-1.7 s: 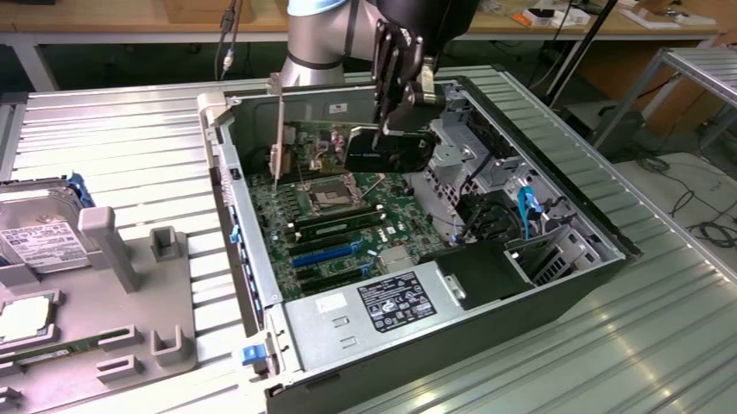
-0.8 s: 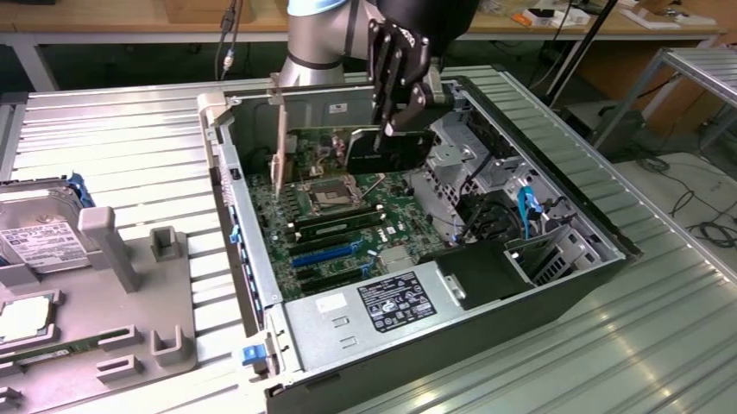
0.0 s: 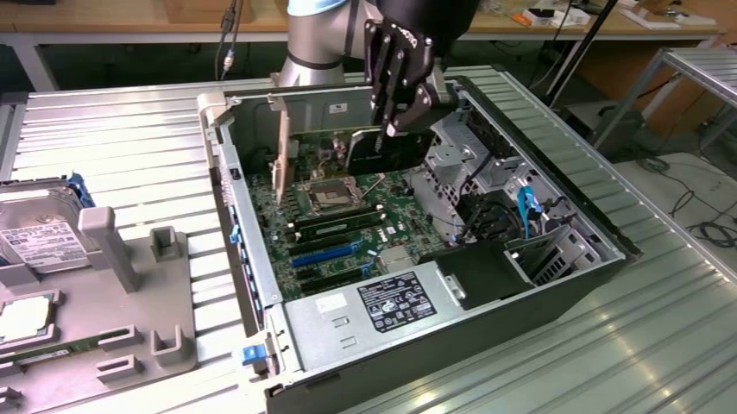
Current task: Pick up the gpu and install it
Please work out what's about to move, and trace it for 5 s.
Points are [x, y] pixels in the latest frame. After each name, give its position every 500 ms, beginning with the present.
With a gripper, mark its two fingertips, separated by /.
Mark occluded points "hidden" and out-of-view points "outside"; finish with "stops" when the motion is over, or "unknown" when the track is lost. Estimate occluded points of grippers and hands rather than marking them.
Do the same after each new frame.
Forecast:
graphics card: [352, 152] [352, 154] [352, 154] [352, 155] [352, 157] [352, 160] [351, 162] stops

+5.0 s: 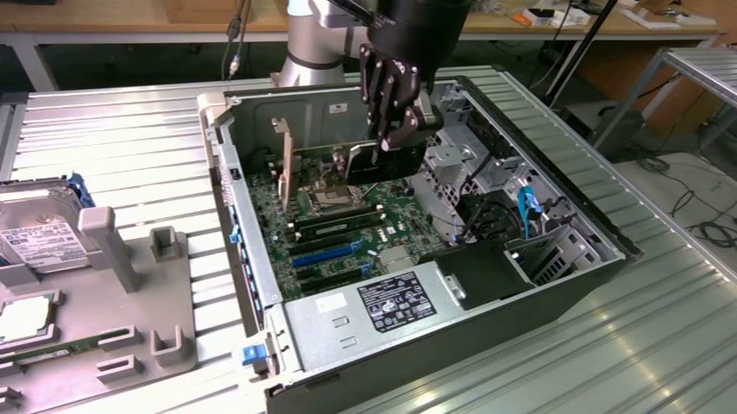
gripper: [373, 147]/[379, 158] [373, 149]/[378, 160] [372, 151]/[378, 161] [372, 152]/[378, 163] [372, 153]/[377, 163] [372, 154]/[377, 165] [371, 156]/[376, 167] [371, 158]/[376, 168] stops

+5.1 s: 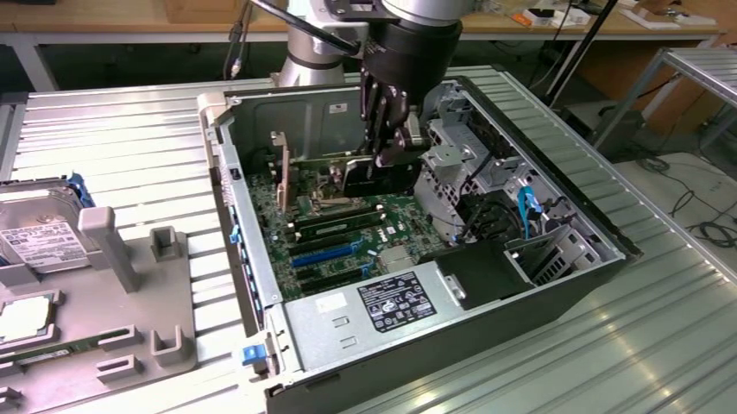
graphics card: [347, 181] [346, 182] [345, 185] [344, 187] [343, 192] [342, 196] [340, 201] [338, 205] [335, 212] [329, 220] [327, 225]
gripper: [370, 163]/[374, 173] [370, 165]/[374, 175] [369, 167]/[373, 178] [368, 170]/[372, 181] [366, 175]/[370, 185] [364, 180]/[368, 190] [362, 184]/[366, 194] [360, 186]/[365, 196] [355, 192]/[359, 203] [348, 202]/[352, 212] [345, 207]/[349, 217]

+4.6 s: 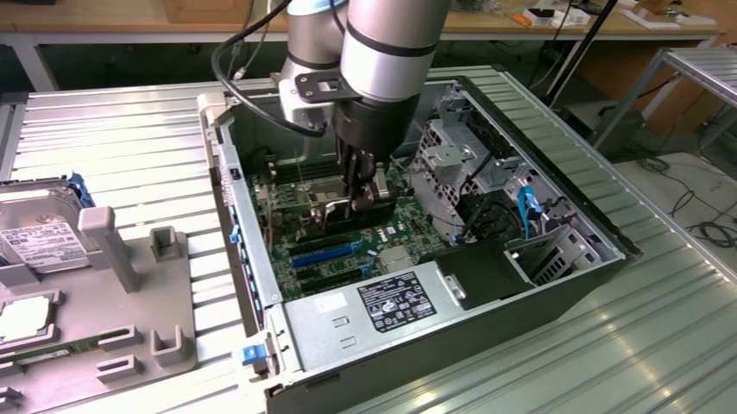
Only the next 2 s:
graphics card: [328, 222] [326, 226] [324, 230] [322, 234] [321, 237]
gripper: [348, 203]/[352, 213] [344, 208]/[348, 218] [342, 213]/[346, 223] [341, 217]/[345, 227] [340, 220]/[344, 230]

